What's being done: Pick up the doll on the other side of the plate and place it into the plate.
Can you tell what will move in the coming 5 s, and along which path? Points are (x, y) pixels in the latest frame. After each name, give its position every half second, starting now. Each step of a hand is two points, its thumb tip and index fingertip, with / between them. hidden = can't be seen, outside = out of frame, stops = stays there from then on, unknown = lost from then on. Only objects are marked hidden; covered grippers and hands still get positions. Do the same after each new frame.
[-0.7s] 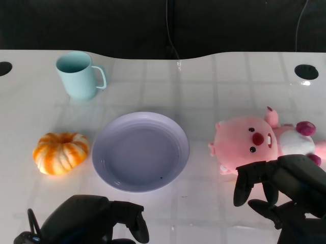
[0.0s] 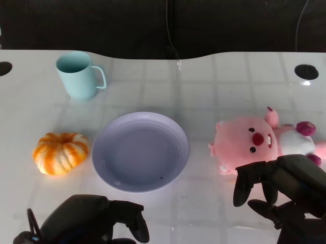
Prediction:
pink plush doll: (266, 145) (266, 145) (266, 145) (266, 145) (266, 145) (266, 144) (265, 139) (264, 131) (257, 124) (246, 113) (212, 108)
right robot hand: (249, 202)/(237, 205) (250, 192)/(238, 171) (252, 181)/(239, 138) (254, 170)/(240, 105) (277, 167)/(261, 102) (283, 161)/(270, 112) (281, 153)/(272, 122) (278, 144)/(270, 118) (271, 137)/(264, 110) (262, 130)/(255, 101) (230, 120)/(219, 90)

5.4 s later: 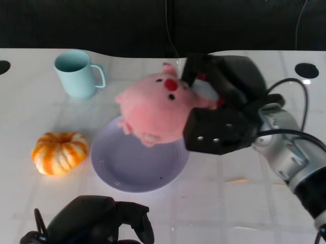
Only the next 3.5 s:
pink plush doll: (177, 106) (142, 131) (127, 136) (130, 145) (132, 143) stops
right robot hand: (197, 115)/(185, 84) (160, 133)/(151, 108) (156, 144)/(133, 110) (164, 151)/(140, 110) (194, 162)/(168, 129) (221, 172)/(200, 152) (248, 182)/(232, 175) (265, 188)/(254, 190)

